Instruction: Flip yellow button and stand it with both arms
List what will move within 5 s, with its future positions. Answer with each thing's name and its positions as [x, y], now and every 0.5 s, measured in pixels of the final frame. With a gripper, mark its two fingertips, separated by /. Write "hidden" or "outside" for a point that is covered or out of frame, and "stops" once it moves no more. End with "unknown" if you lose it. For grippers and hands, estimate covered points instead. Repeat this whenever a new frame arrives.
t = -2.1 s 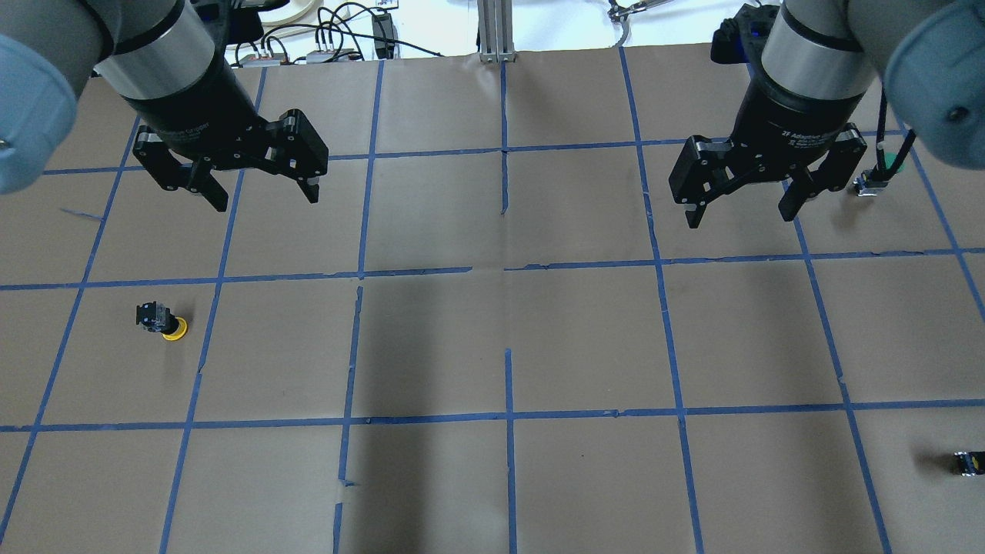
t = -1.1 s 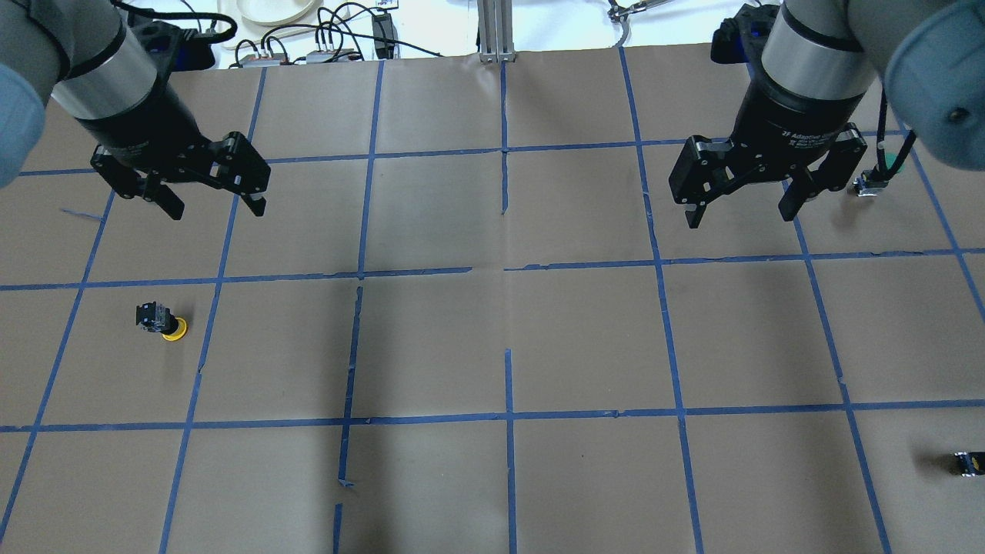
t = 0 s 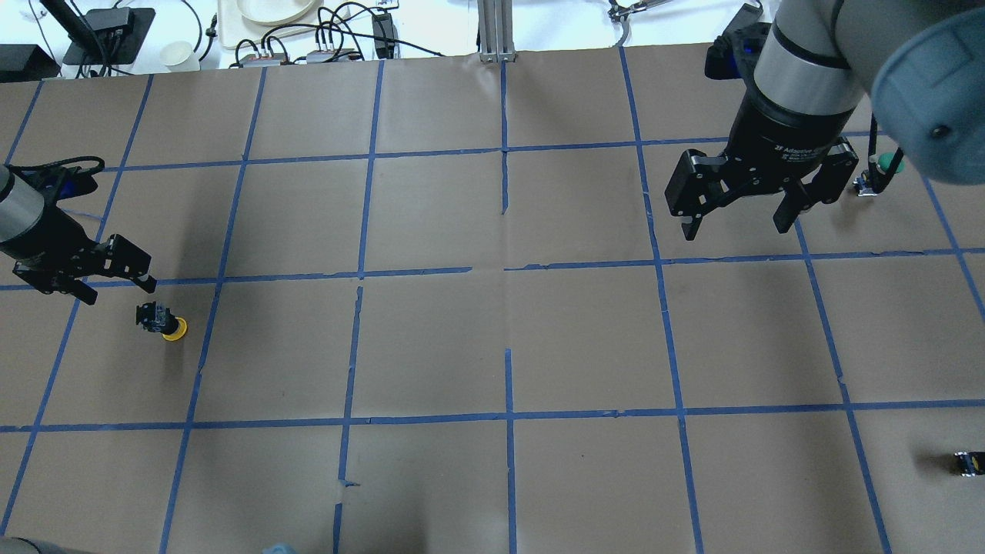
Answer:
yellow push button with black body: [162, 322] [162, 322] [162, 322] [201, 308] [280, 280] [368, 245] [476, 190] [531, 168] [554, 159] [558, 152] [542, 143]
robot's left gripper: [97, 297]/[152, 286] [118, 317]/[169, 306] [128, 322]/[171, 312] [142, 315]/[161, 311] [215, 277]/[234, 274] [347, 248]/[362, 239] [454, 203]/[463, 178] [512, 177]/[519, 144] [535, 170]/[542, 134] [536, 167]/[542, 129] [523, 164]/[530, 128]
robot's right gripper: [690, 233]/[774, 227] [689, 236]/[774, 230] [689, 238]/[774, 232] [693, 231]/[778, 225] [692, 230]/[777, 225] [652, 203]/[733, 233] [600, 151]/[651, 220] [583, 112]/[612, 193] [574, 102]/[597, 184] [575, 109]/[598, 191] [573, 112]/[596, 191]

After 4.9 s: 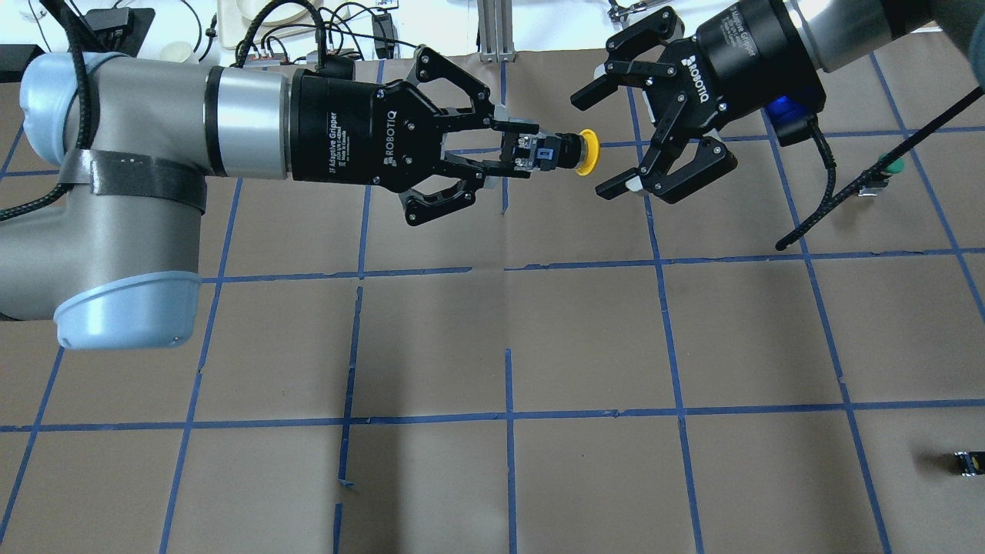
yellow push button with black body: [551, 152] [523, 122] [542, 134] [550, 134] [552, 126] [552, 115] [552, 113] [552, 112] [552, 112] [601, 127] [703, 179]
robot's left gripper: [530, 166]/[537, 129] [505, 130]/[509, 92] [530, 152]/[534, 113] [539, 151]/[542, 111] [540, 145]/[543, 105] [542, 134]/[543, 93] [542, 134]/[544, 93] [543, 133]/[545, 92] [536, 160]/[540, 66] [525, 152]/[531, 34] [496, 127]/[519, 14]
robot's right gripper: [574, 109]/[597, 191] [570, 116]/[590, 188] [569, 109]/[590, 187] [564, 98]/[584, 179] [555, 99]/[572, 171] [555, 118]/[563, 156] [552, 112]/[560, 150] [553, 111]/[560, 149] [554, 111]/[562, 149] [598, 106]/[608, 144] [693, 173]/[719, 202]

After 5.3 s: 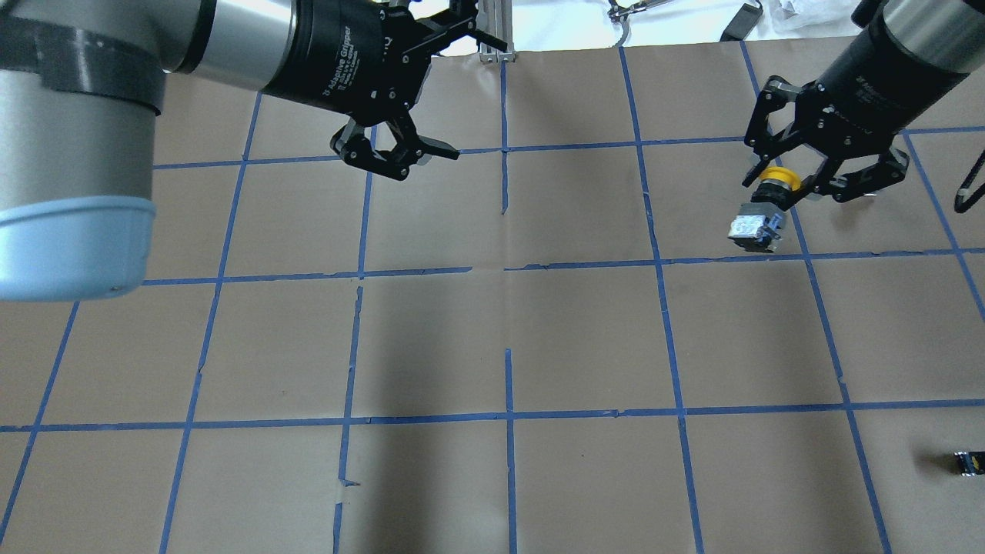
yellow push button with black body: [763, 211] [845, 203] [878, 212] [890, 220] hidden hidden hidden hidden hidden hidden hidden
robot's left gripper: [453, 148]/[496, 53] [320, 175]/[392, 132] [260, 150]/[339, 143] [230, 139]/[312, 147] stops
robot's right gripper: [749, 182]/[781, 203] [838, 171]/[875, 184] [869, 178]/[906, 189] [894, 187]/[930, 198] [912, 183]/[948, 195] [929, 186]/[963, 200] [922, 202]/[951, 218] [908, 219]/[934, 236] [911, 230]/[936, 247] [925, 239]/[948, 258] [921, 243]/[943, 262]

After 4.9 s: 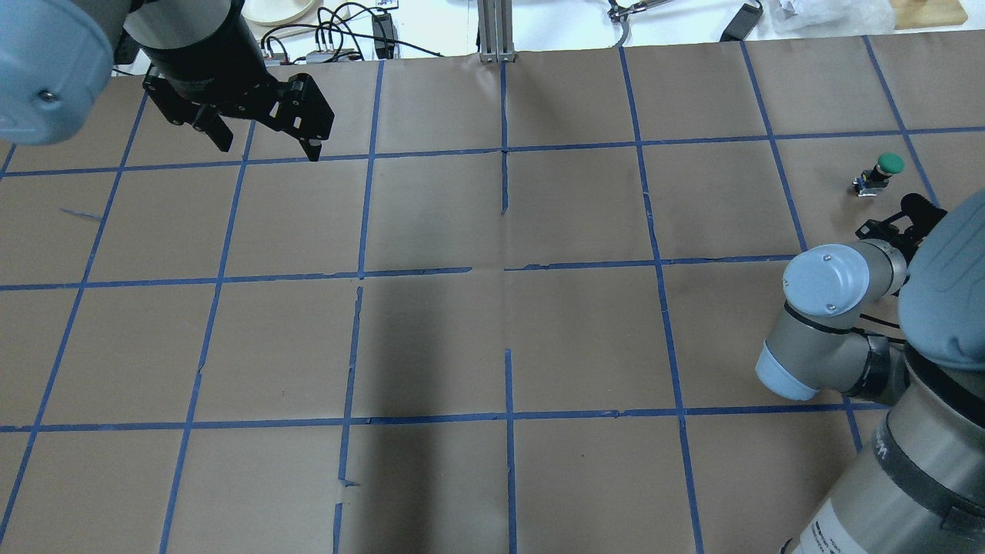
robot's right gripper: [921, 243]/[942, 262] [923, 244]/[944, 263] [936, 250]/[958, 270] [933, 253]/[954, 273] [929, 246]/[961, 276] [928, 235]/[972, 274] [934, 209]/outside [935, 199]/outside [924, 186]/outside [854, 203]/[936, 228] [773, 198]/[859, 215]

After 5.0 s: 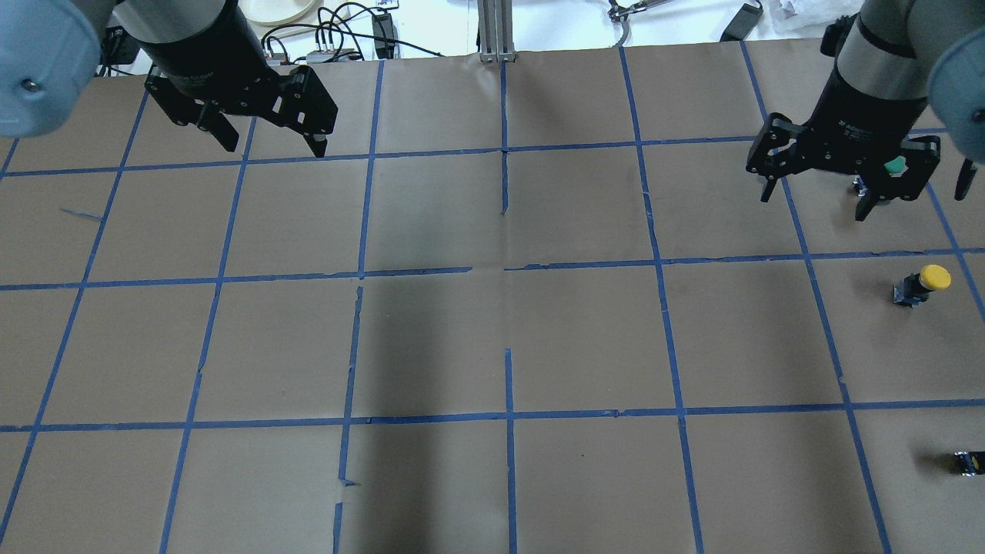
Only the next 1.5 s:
robot's right gripper: [770, 197]/[857, 215] [693, 202]/[780, 214] [693, 221]/[781, 227] [719, 218]/[809, 221]

